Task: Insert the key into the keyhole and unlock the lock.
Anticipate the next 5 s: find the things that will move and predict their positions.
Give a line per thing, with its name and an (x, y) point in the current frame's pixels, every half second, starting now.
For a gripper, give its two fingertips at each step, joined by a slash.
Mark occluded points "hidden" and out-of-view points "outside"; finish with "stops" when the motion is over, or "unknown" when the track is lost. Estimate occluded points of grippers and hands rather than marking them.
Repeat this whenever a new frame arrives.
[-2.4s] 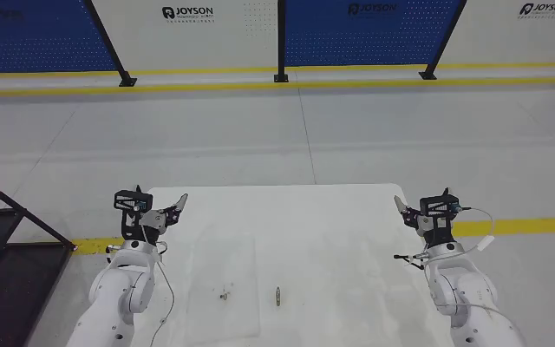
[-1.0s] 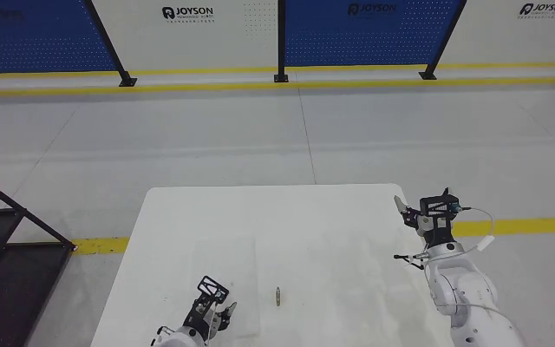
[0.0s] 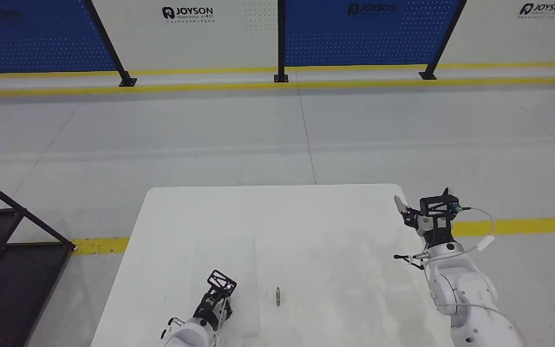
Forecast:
robot's left gripper: (225, 290)/(230, 293) (224, 286)/(225, 286) (218, 279)/(219, 279) (206, 279)/(207, 279) stops
robot's right gripper: (393, 199)/(449, 193) (393, 199)/(449, 193) (393, 199)/(449, 193) (338, 267)/(382, 240) (293, 320)/(328, 279) (269, 320)/(304, 279) (267, 317)/(303, 278) (266, 311)/(304, 277) (268, 308)/(306, 276) (266, 308)/(302, 277) (271, 298)/(283, 287)

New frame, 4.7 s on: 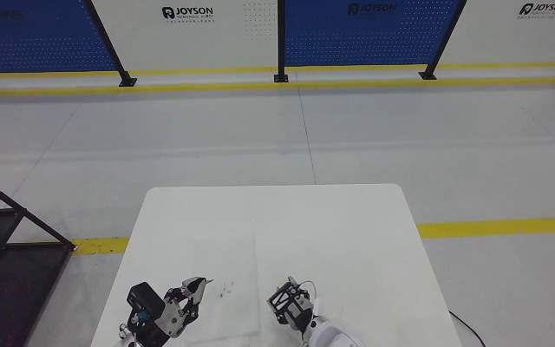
small silver key: (206, 283) (212, 282) (233, 278) (238, 277) (246, 270) (253, 270) (263, 268) (268, 267) stops
brass padlock: (278, 297) (281, 291) (289, 275) (289, 270) (292, 254) (292, 252) (288, 258) (285, 261) stops
robot's left gripper: (206, 279)/(207, 279) (206, 279)/(207, 279) (230, 273)/(231, 274) (236, 272)/(236, 273) (241, 267)/(241, 267) (245, 265)/(245, 265) (255, 262)/(255, 263) (259, 261)/(259, 261) (263, 260)/(264, 262) (254, 261)/(262, 288) (263, 268)/(266, 275)
robot's right gripper: (266, 306)/(295, 280) (276, 287)/(277, 286) (289, 266)/(289, 266) (287, 265)/(288, 264) (292, 248)/(291, 248) (292, 245)/(292, 245) (287, 253)/(287, 252) (286, 254)/(286, 253) (284, 253)/(284, 253) (289, 252)/(289, 252) (283, 253)/(283, 253)

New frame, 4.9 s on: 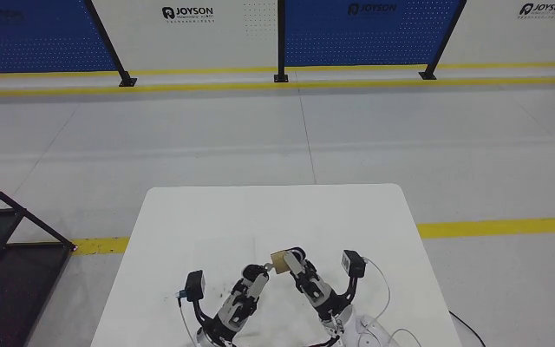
small silver key: (272, 265) (271, 267) (270, 269) (269, 271) (269, 274) stops
robot's left gripper: (261, 266)/(266, 278) (265, 269)/(267, 272) (265, 269)/(266, 269) (264, 271)/(264, 271) (264, 274)/(264, 274) (264, 275)/(265, 275) (267, 279)/(267, 279) (269, 279)/(270, 279) (269, 284)/(270, 284) (227, 262)/(265, 289) (237, 266)/(277, 312)

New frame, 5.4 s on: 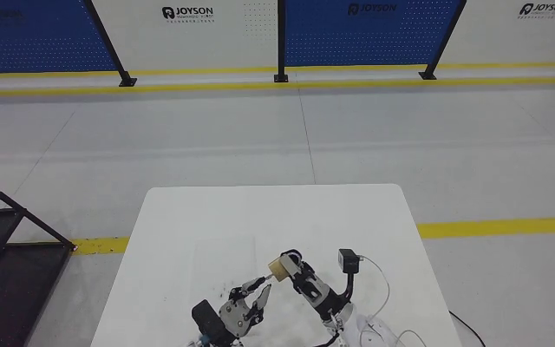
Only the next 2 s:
small silver key: (271, 275) (272, 277) (272, 278) (251, 297) (238, 308)
brass padlock: (283, 266) (282, 267) (282, 269) (258, 286) (244, 296)
robot's left gripper: (262, 275)/(273, 288) (269, 279)/(271, 280) (263, 272)/(279, 289) (198, 262)/(241, 296) (161, 259)/(207, 283)
robot's right gripper: (281, 256)/(281, 256) (279, 258)/(279, 257) (280, 258)/(280, 258) (270, 259)/(270, 259) (232, 295)/(233, 295)

